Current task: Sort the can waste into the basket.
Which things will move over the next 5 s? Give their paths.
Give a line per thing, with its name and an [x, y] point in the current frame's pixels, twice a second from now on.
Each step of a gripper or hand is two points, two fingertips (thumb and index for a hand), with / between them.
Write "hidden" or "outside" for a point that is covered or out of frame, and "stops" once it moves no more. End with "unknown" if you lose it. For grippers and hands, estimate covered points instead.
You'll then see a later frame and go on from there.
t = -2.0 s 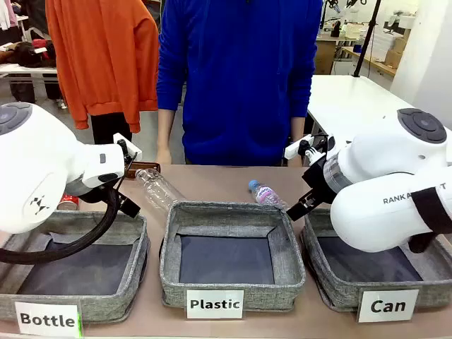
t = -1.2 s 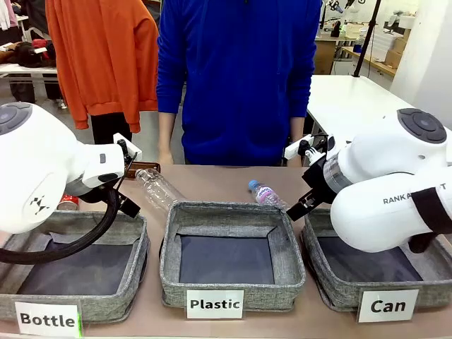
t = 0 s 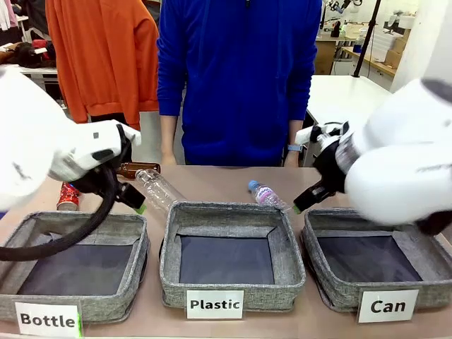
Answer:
large clear plastic bottle: [163, 194] [163, 194] [163, 194] [163, 194] [165, 190] [177, 175] [189, 160] [207, 177] [231, 217] [232, 249] [228, 256]
hand on the left: [177, 169]/[171, 179] [177, 169]/[172, 179] [179, 167]/[173, 175] [187, 158]/[180, 161] [196, 143]/[188, 146] [201, 140]/[192, 150] [207, 138]/[197, 154] [220, 159]/[212, 179] [237, 198]/[235, 219] [241, 212]/[230, 230] [227, 170]/[220, 181]
hand on the right: [285, 169]/[290, 178] [284, 169]/[289, 178] [284, 169]/[289, 178] [284, 169]/[289, 178] [283, 169]/[288, 178] [283, 169]/[288, 178] [283, 169]/[288, 178] [286, 168]/[290, 177] [289, 167]/[294, 175] [293, 167]/[297, 175] [295, 169]/[299, 176]
robot's left gripper: [141, 211]/[114, 198] [65, 186]/[49, 194] outside outside outside stops
robot's right gripper: [321, 195]/[295, 209] [407, 179]/[390, 168] outside outside outside outside outside outside [443, 181]/[434, 191] [415, 185]/[408, 197] [401, 187]/[394, 198]

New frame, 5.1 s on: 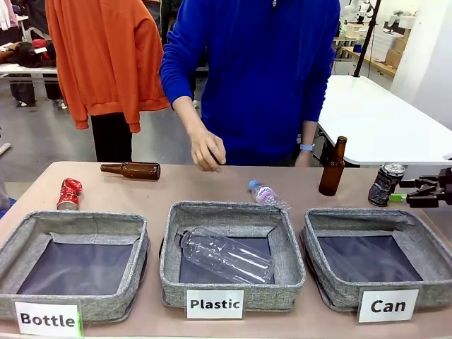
crushed black can: [386, 184] [386, 184] [386, 184] [386, 184] [387, 184] [399, 180] [436, 168] [440, 190] [422, 199] [411, 216] [387, 254]
brown glass bottle: [333, 169] [333, 169] [333, 169] [333, 169] [333, 169] [333, 169] [334, 169] [312, 158] [265, 138] [226, 134] [184, 149]
hand on the left: [224, 160]/[219, 169] [197, 161]/[192, 167] [173, 168]/[168, 175] [168, 168]/[163, 176] [169, 168]/[163, 176] [174, 170]/[168, 179] [177, 169]/[171, 178] [185, 166]/[179, 174] [205, 151]/[201, 164] [223, 119]/[219, 150] [194, 132]/[176, 156]
hand on the right: [295, 169]/[299, 177] [274, 167]/[279, 174] [264, 165]/[270, 171] [270, 165]/[276, 169] [276, 162]/[282, 168] [304, 151]/[314, 158] [333, 157]/[357, 173] [330, 151]/[311, 155] [284, 138]/[266, 131] [267, 136]/[255, 126] [288, 148]/[277, 139]
robot's right gripper: [399, 186]/[392, 197] [393, 180]/[384, 191] [392, 172]/[381, 181] [387, 172]/[377, 180] [379, 175]/[372, 180] [378, 170]/[377, 171] [411, 166]/[411, 167] [422, 213]/[423, 215] [405, 213]/[406, 215] [401, 212]/[407, 221] [398, 204]/[414, 224]

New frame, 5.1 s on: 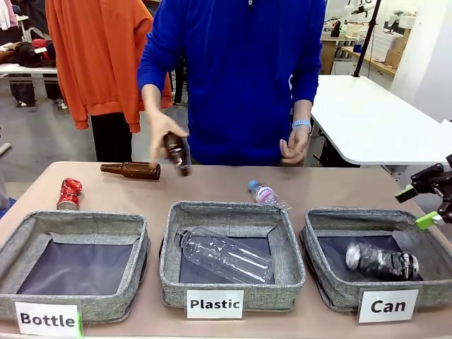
brown glass bottle: [176, 152] [147, 185] [117, 218] [88, 250] [76, 258] [68, 259] [61, 259] stops
hand on the left: [188, 134]/[167, 157] [160, 159]/[136, 180] [133, 183]/[105, 203] [105, 208]/[73, 226] [121, 199]/[97, 214] [147, 181]/[134, 193] [169, 168]/[163, 177] [170, 171]/[164, 179] [173, 172]/[167, 180] [189, 168]/[183, 175] [212, 162]/[206, 168]
hand on the right: [292, 150]/[282, 141] [287, 155]/[282, 150] [282, 160]/[282, 158] [277, 164]/[282, 167] [272, 165]/[277, 170] [266, 165]/[272, 171] [262, 165]/[267, 172] [264, 166]/[269, 173] [266, 168]/[272, 175] [270, 168]/[275, 176] [275, 169]/[280, 177]
robot's left gripper: outside outside outside outside outside outside outside outside outside outside [52, 161]/[24, 175]
robot's right gripper: [398, 201]/[416, 223] [401, 188]/[424, 203] [426, 159]/[450, 143] [421, 158]/[435, 137] [423, 157]/[438, 136] stops

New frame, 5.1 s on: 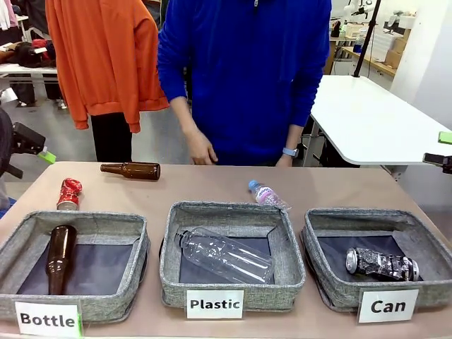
brown glass bottle: [133, 170] [133, 170] [145, 167] [162, 160] [144, 175] [108, 228] [102, 257] [98, 262] [94, 263] stops
hand on the left: [217, 160]/[211, 166] [172, 162]/[163, 177] [157, 160]/[143, 180] [173, 149]/[162, 171] [158, 153]/[143, 184] [129, 202]/[99, 225] [129, 228]/[118, 244] [148, 188]/[142, 197] [189, 155]/[183, 158] [177, 166]/[172, 174] [175, 169]/[169, 178]
hand on the right: [276, 169]/[281, 177] [277, 168]/[282, 177] [277, 168]/[282, 177] [276, 168]/[281, 176] [275, 167]/[280, 175] [276, 166]/[281, 174] [275, 165]/[281, 172] [270, 166]/[275, 173] [259, 168]/[265, 176] [257, 167]/[263, 174] [262, 167]/[268, 175]
robot's left gripper: [53, 162]/[24, 175] [57, 163]/[29, 176] [78, 160]/[51, 174] outside outside outside outside outside [26, 157]/outside [73, 179]/[41, 190] [90, 195]/[59, 202]

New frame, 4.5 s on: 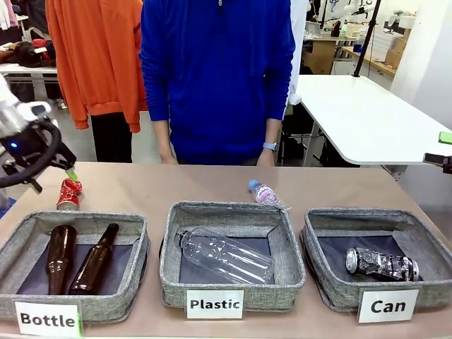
small plastic bottle with blue cap: [268, 198] [268, 198] [268, 198] [268, 198] [268, 195] [267, 183] [262, 178] [259, 195] [260, 238] [265, 248] [269, 257]
crushed red can: [69, 196] [69, 196] [70, 193] [71, 190] [60, 180] [13, 153] hidden hidden [117, 186] [79, 186] [41, 186]
hand on the left: [177, 166]/[172, 174] [175, 169]/[169, 178] [180, 168]/[175, 177] [186, 167]/[180, 176] [190, 167]/[184, 175] [189, 167]/[184, 176] [189, 166]/[183, 175] [188, 166]/[182, 174] stops
hand on the right: [257, 167]/[263, 174] [262, 167]/[268, 175] [260, 177]/[274, 187] [257, 188]/[281, 198] [258, 192]/[285, 206] [269, 175]/[277, 202] [266, 168]/[269, 201] [259, 186]/[271, 219] [250, 225]/[286, 251] [256, 196]/[288, 224] [262, 168]/[290, 196]
robot's left gripper: [73, 179]/[41, 190] [90, 195]/[59, 202] [83, 199]/[70, 202] [78, 198]/[75, 199] [70, 185]/[69, 185] [24, 167]/[24, 167] outside [22, 190]/[22, 190] [151, 203]/[151, 203] [86, 193]/[86, 193] [71, 202]/[71, 202]

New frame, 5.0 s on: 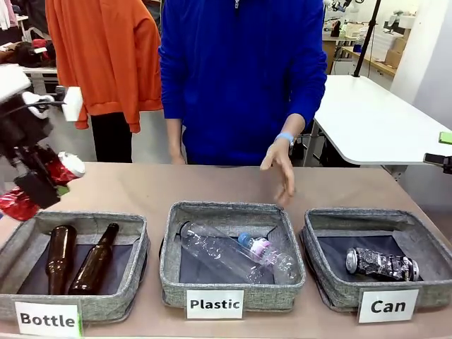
crushed red can: [41, 186] [181, 168] [315, 159] [384, 179] [392, 193] [385, 198] [386, 205] [381, 231] [370, 244] stops
hand on the left: [185, 166]/[179, 174] [178, 168]/[172, 176] [173, 169]/[167, 177] [173, 168]/[167, 176] [171, 167]/[165, 176] [174, 167]/[169, 176] [187, 166]/[181, 175] [204, 168]/[199, 177] [211, 169]/[206, 178] [197, 168]/[192, 177] [184, 168]/[178, 176]
hand on the right: [262, 168]/[290, 196] [263, 167]/[278, 183] [263, 166]/[269, 173] [262, 166]/[268, 173] [263, 166]/[269, 173] [268, 166]/[273, 173] [277, 168]/[282, 175] [293, 170]/[297, 177] [300, 173]/[304, 181] [286, 173]/[291, 181] [273, 173]/[278, 181]
robot's left gripper: [71, 202]/[71, 202] [197, 174]/[197, 174] [323, 164]/[323, 164] [407, 195]/[407, 195] [403, 206]/[403, 206] [401, 218]/[389, 199] [404, 217]/[387, 191] [404, 205]/[384, 177] [385, 194]/[365, 167] [283, 145]/[264, 133] [139, 138]/[128, 140]
robot's right gripper: [424, 158]/[439, 136] [424, 157]/[439, 136] [424, 158]/[439, 137] outside outside outside outside outside outside [436, 182]/outside [360, 164]/[372, 141]

